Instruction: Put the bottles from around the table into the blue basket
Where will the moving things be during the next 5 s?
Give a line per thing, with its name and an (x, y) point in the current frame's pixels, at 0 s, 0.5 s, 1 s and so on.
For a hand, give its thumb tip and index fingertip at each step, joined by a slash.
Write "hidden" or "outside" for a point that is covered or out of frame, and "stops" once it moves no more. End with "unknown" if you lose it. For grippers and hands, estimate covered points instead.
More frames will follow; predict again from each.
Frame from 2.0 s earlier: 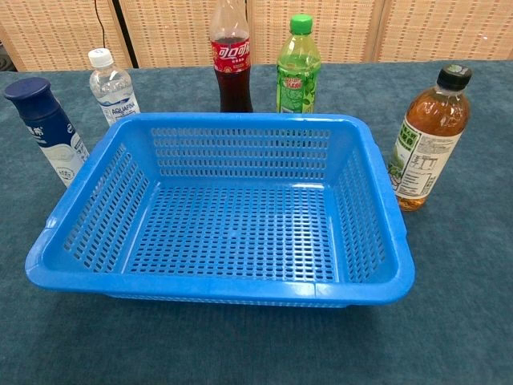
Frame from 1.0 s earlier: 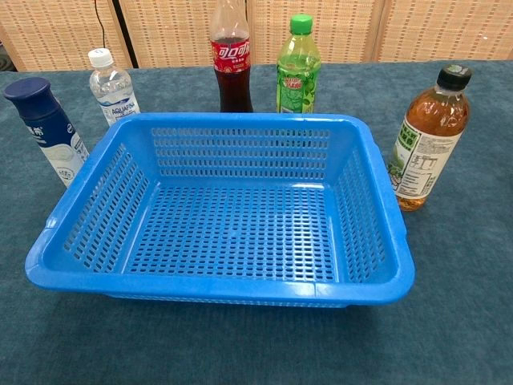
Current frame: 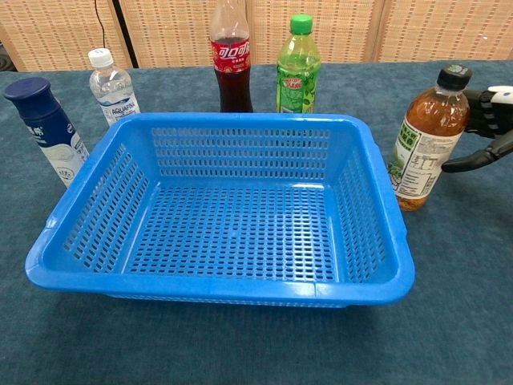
amber tea bottle with black cap: (427, 142) (423, 132) (452, 63) (392, 54) (371, 147) (382, 225) (368, 221) stops
blue plastic basket: (224, 210) (224, 210) (224, 210) (224, 210) (239, 212) (263, 217) stops
right robot hand: (443, 167)/(430, 98) (414, 154)/(409, 102) (447, 87)/(437, 34) (389, 80)/(369, 18) (371, 185)/(342, 107) (389, 270)/(325, 192) (422, 182)/(354, 58) (455, 52)/(461, 0) (385, 79)/(374, 9) (336, 92)/(340, 33) (307, 95)/(309, 42)

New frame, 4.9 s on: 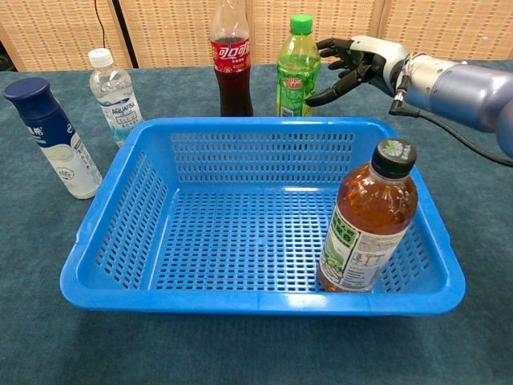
green tea bottle with green cap: (297, 82) (299, 58) (313, 30) (355, 36) (383, 92) (339, 145) (307, 166) stops
right robot hand: (307, 102)/(311, 47) (305, 66)/(303, 22) (304, 45)/(298, 6) (399, 67)/(372, 4) (404, 107)/(380, 40) (430, 155)/(394, 67) (447, 100)/(432, 27) (470, 49)/(481, 0) outside outside outside

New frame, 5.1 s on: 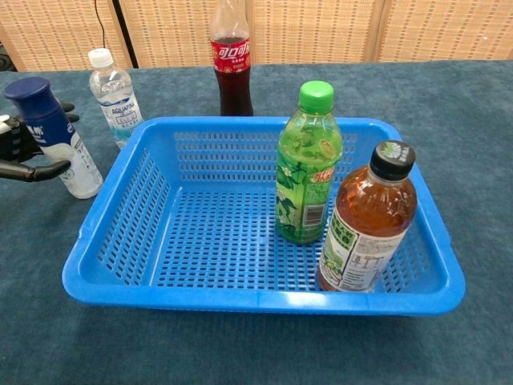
blue and white yogurt bottle: (55, 139) (42, 99) (30, 56) (188, 131) (271, 189) (285, 207) (291, 215) stops
clear Aquafina water bottle: (117, 103) (117, 103) (117, 103) hidden (117, 103) (117, 103) (117, 103) (117, 103) (117, 103) (120, 102) (103, 57)
left robot hand: (69, 164)/(73, 107) (42, 120)/(63, 87) (5, 58)/(51, 8) (171, 168)/(222, 123) (204, 193)/(241, 131) (107, 140)/(146, 48) (27, 84)/(17, 8) (35, 99)/(19, 28) (101, 119)/(89, 61) (132, 115)/(134, 84) (119, 64)/(125, 34)

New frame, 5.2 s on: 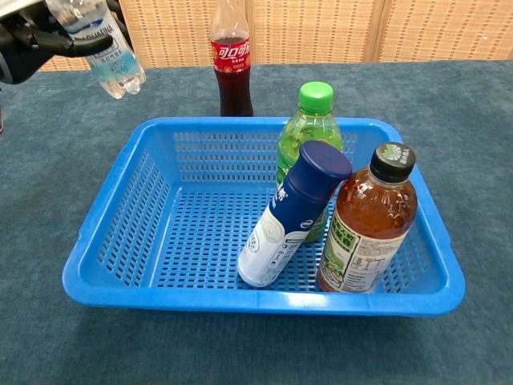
clear Aquafina water bottle: (95, 34) (97, 29) (170, 160) (178, 246) (173, 232) stops
Coca-Cola bottle: (232, 61) (232, 61) (232, 61) (232, 61) (232, 61) (232, 61) (232, 61) (231, 59) (231, 42) (221, 10) (169, 31)
left robot hand: (111, 40)/(117, 6) (99, 31)/(132, 0) (181, 202)/(229, 145) (170, 269)/(234, 173) (131, 75)/(138, 2) (167, 41)/(142, 7) (211, 56)/(194, 3) (239, 55)/(224, 17) (241, 39)/(232, 10) outside (147, 25)/(183, 0)

